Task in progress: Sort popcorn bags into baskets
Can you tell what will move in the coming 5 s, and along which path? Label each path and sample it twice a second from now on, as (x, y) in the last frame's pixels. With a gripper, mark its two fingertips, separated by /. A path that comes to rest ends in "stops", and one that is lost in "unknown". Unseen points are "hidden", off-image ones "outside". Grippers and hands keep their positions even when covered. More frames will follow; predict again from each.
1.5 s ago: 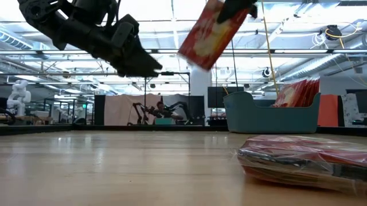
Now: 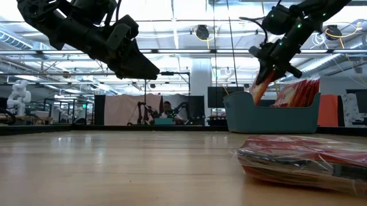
red popcorn bag: (256, 95) (262, 103) (268, 112) (268, 112) (268, 113) (268, 113) (268, 113) hidden hidden hidden hidden
red popcorn bag: (313, 160) (313, 160) (313, 160) (313, 160) (313, 160) (313, 160) (313, 160) (311, 157) (310, 154) (303, 153) (299, 154)
robot's left gripper: (157, 77)/(159, 72) (155, 82)/(156, 77) (155, 83)/(157, 78) (155, 83)/(157, 78) (155, 83)/(157, 78) (155, 83)/(157, 78) (149, 58)/(143, 45) (128, 56)/(117, 37) (137, 72)/(126, 53) (152, 82)/(149, 70) (149, 92)/(146, 82)
robot's right gripper: (256, 84)/(260, 85) (253, 77)/(259, 79) (254, 88)/(258, 89) (259, 109)/(261, 109) (252, 91)/(253, 91) (244, 68)/(245, 68) (258, 79)/(257, 85) (277, 108)/(263, 118) (277, 144)/(262, 143) (248, 133)/(247, 133) (253, 102)/(251, 104)

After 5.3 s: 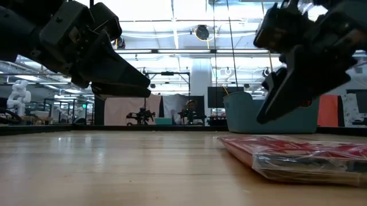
red popcorn bag: (298, 155) (297, 154) (280, 149) (276, 149) (276, 149) (276, 149) (265, 148) (258, 139) (239, 128) (218, 102) (207, 72)
robot's left gripper: (149, 93)/(148, 83) (150, 93)/(149, 83) (150, 93)/(149, 83) (150, 94)/(149, 82) (146, 88)/(139, 73) (173, 79)/(163, 65) (195, 135)/(197, 136) (194, 138)/(197, 141) (182, 89)/(184, 84) (148, 65)/(152, 55) (140, 71)/(140, 55)
robot's right gripper: (266, 113)/(259, 118) (268, 138)/(261, 139) (234, 116)/(235, 116) (228, 109)/(228, 110) (253, 110)/(264, 126) (257, 115)/(273, 141) (248, 119)/(258, 139) (245, 124)/(248, 129) (235, 112)/(235, 112) (223, 65)/(223, 65) (217, 33)/(217, 33)

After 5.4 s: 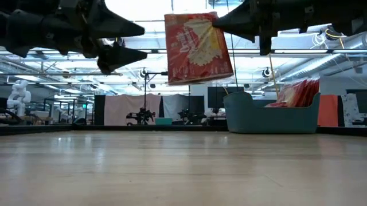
red popcorn bag: (198, 49) (189, 22) (188, 21) (161, 79) (151, 92) (151, 91) (151, 92) (160, 88) (204, 57) (227, 49) (239, 68)
robot's left gripper: (146, 55)/(143, 32) (161, 40)/(158, 15) (183, 34)/(182, 25) (152, 94)/(151, 92) (139, 115)/(138, 114) (140, 115)/(139, 114) (140, 115)/(139, 114) (147, 108)/(144, 99) (148, 87)/(151, 78) stops
robot's right gripper: (214, 26)/(214, 26) outside outside (213, 21)/(216, 32) (184, 22)/(192, 37) (164, 47)/(168, 61) (163, 61)/(165, 65) (169, 59)/(169, 60) (209, 36)/(209, 36) (235, 31)/(235, 31) (255, 50)/(255, 50)

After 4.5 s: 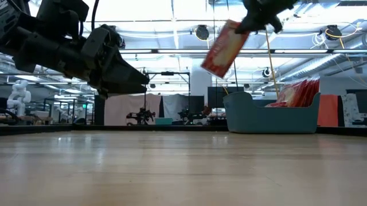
red popcorn bag: (227, 49) (239, 68) (249, 83) (256, 96) (264, 108) stops
robot's left gripper: (147, 90)/(148, 81) (147, 88)/(149, 78) (147, 88)/(149, 79) (147, 88)/(149, 79) (147, 89)/(149, 79) (151, 76)/(151, 67) (141, 37)/(139, 29) (126, 42)/(126, 42) (128, 51)/(127, 51) (126, 54)/(125, 54) (115, 55)/(115, 55)
robot's right gripper: (235, 31)/(235, 31) (255, 50)/(255, 50) (257, 73)/(257, 73) (261, 78)/(266, 80) (248, 58)/(254, 61) (234, 22)/(235, 27) (241, 15)/(241, 16) (248, 42)/(248, 42) (259, 57)/(259, 57) (265, 65)/(265, 65) (273, 62)/(273, 62)

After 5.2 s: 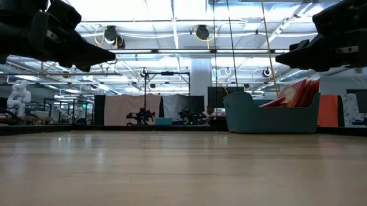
robot's left gripper: (115, 56)/(115, 55) (113, 57)/(113, 56) (103, 50)/(103, 50) (102, 53)/(102, 53) (102, 52)/(102, 52) (102, 52)/(102, 52) (98, 45)/(98, 45) (91, 42)/(91, 42) (83, 41)/(83, 41) (90, 49)/(90, 49) (90, 50)/(89, 50)
robot's right gripper: (278, 60)/(278, 60) (284, 51)/(284, 51) (289, 43)/(289, 43) (296, 42)/(296, 42) (293, 49)/(293, 49) stops

